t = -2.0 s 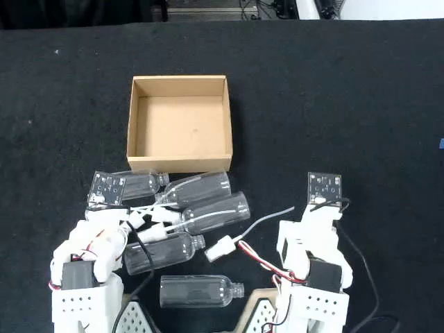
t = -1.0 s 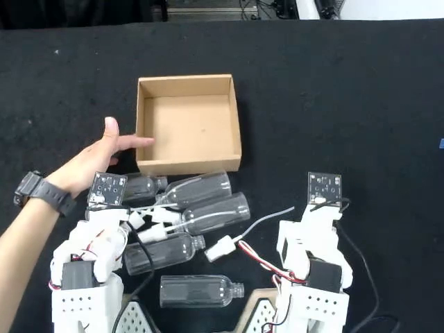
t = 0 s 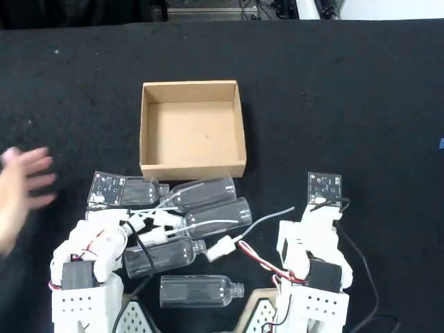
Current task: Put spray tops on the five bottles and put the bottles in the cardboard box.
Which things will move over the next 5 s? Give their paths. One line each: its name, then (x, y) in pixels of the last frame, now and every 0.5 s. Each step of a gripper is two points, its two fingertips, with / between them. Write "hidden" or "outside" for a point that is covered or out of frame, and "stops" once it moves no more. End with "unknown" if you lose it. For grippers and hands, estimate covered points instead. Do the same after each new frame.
left gripper: (108, 216)/(117, 218) (108, 216)/(117, 218) (108, 216)/(117, 218) (107, 214)/(115, 216) (105, 206)/(113, 212) (107, 195)/(114, 211) (109, 184)/(115, 210) (117, 180)/(123, 210) (127, 177)/(133, 210) (129, 177)/(135, 210) (128, 182)/(134, 215)

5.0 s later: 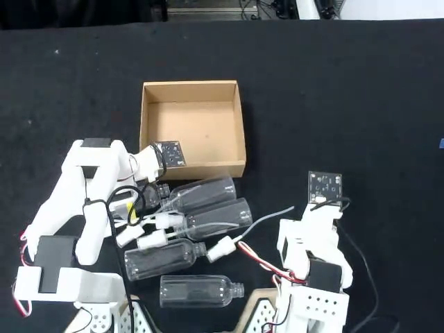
clear plastic bottle: (130, 198) (130, 198) (128, 192) (88, 181) (64, 175) hidden hidden hidden hidden hidden hidden
left gripper: (128, 182)/(134, 215) (128, 182)/(133, 214) (123, 178)/(129, 210) (80, 167)/(93, 202) (36, 173)/(53, 205) (0, 194)/(15, 221) (0, 188)/(15, 214) (0, 188)/(19, 211) (0, 190)/(21, 213) (1, 192)/(22, 216) (1, 194)/(23, 219)

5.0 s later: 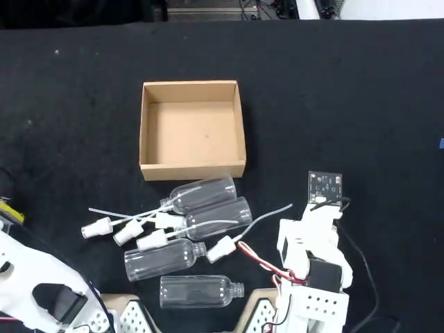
clear plastic bottle: hidden hidden hidden hidden hidden (57, 197) (54, 200) (52, 202) stops
left gripper: (1, 194)/(23, 219) (1, 199)/(13, 207) (0, 205)/(3, 196) (11, 198)/(22, 185) (21, 192)/(41, 174) (32, 186)/(60, 162) (28, 189)/(54, 166) (24, 193)/(49, 169) (21, 196)/(44, 171) stops
right gripper: (309, 217)/(317, 217) (308, 216)/(316, 216) (307, 214)/(316, 214) (283, 225)/(289, 219) (259, 235)/(262, 223) (234, 246)/(235, 228) (233, 248)/(231, 232) (232, 251)/(226, 236) (238, 248)/(232, 235) (275, 226)/(276, 215) (312, 203)/(320, 195)

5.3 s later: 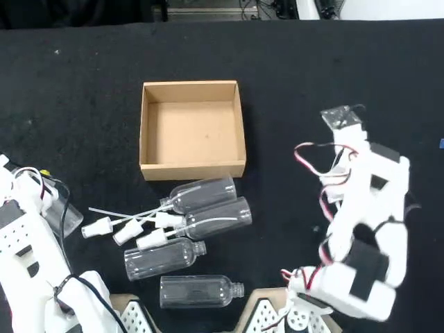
clear plastic bottle: (50, 204) (50, 204) (50, 204) (50, 204) (60, 198) (75, 186) (92, 162) (111, 142) (135, 144) (144, 146) (144, 146)
white spray top with tube: hidden hidden hidden hidden hidden (302, 160) (242, 83) (189, 24) (164, 33) (147, 42) (149, 46)
left gripper: (21, 196)/(44, 171) (21, 196)/(44, 171) (21, 196)/(44, 171) (21, 196)/(44, 171) (32, 187)/(61, 167) (47, 175)/(83, 160) (65, 147)/(103, 137) (85, 125)/(126, 119) (113, 122)/(154, 123) (123, 125)/(164, 128) (123, 125)/(164, 128)
right gripper: (334, 190)/(346, 183) (343, 184)/(356, 178) (346, 183)/(359, 178) (349, 183)/(362, 179) (334, 152)/(349, 148) (297, 110)/(316, 105) (228, 60)/(253, 52) (168, 22)/(198, 11) (144, 33)/(174, 19) (128, 44)/(159, 28) (128, 48)/(161, 32)

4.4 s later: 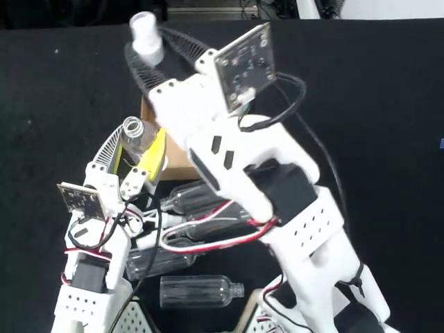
clear plastic bottle: (144, 146) (144, 146) (144, 146) (144, 146) (144, 146) (144, 146) (144, 146) (143, 144) (144, 133) (150, 111) (154, 97)
white spray top with tube: (147, 41) (149, 45) (151, 50) (141, 55) (125, 64) (129, 98) (133, 124) (130, 126) (131, 115) (141, 91) (149, 74)
left gripper: (123, 125)/(164, 128) (123, 125)/(164, 128) (123, 125)/(164, 128) (123, 125)/(164, 128) (123, 125)/(164, 128) (123, 125)/(164, 127) (122, 126)/(164, 127) (117, 125)/(162, 123) (118, 113)/(163, 111) (130, 92)/(169, 91) (139, 78)/(172, 78)
right gripper: (128, 44)/(158, 28) (128, 47)/(160, 31) (128, 51)/(162, 35) (119, 56)/(153, 40) (104, 65)/(136, 48) (104, 88)/(134, 65) (150, 86)/(171, 70) (239, 103)/(252, 99) (278, 140)/(288, 139) (277, 152)/(287, 151) (277, 153)/(287, 152)

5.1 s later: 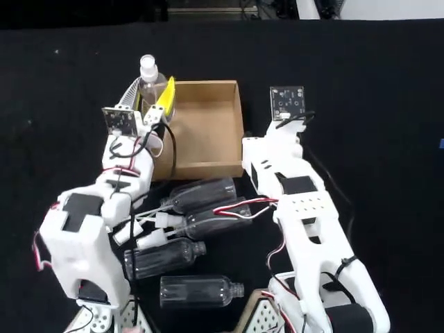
clear plastic bottle: (200, 291) (200, 291) (200, 291) (200, 291) (200, 291) (200, 291) (200, 291) (200, 291) (199, 293) (193, 298) (188, 303)
white spray top with tube: (150, 73) (149, 71) (153, 73) (157, 76) stops
left gripper: (140, 76)/(173, 76) (139, 75)/(170, 74) (141, 77)/(179, 79) (143, 78)/(188, 83) (139, 75)/(187, 78) (116, 100)/(168, 102) (121, 173)/(161, 187) (140, 226)/(164, 259) (142, 245)/(160, 293) (139, 246)/(154, 286) (137, 246)/(148, 277)
right gripper: (277, 153)/(287, 152) (277, 153)/(287, 152) (277, 153)/(287, 152) (277, 153)/(287, 152) (277, 153)/(287, 152) (277, 153)/(287, 152) (277, 153)/(287, 152) (285, 152)/(294, 151) stops

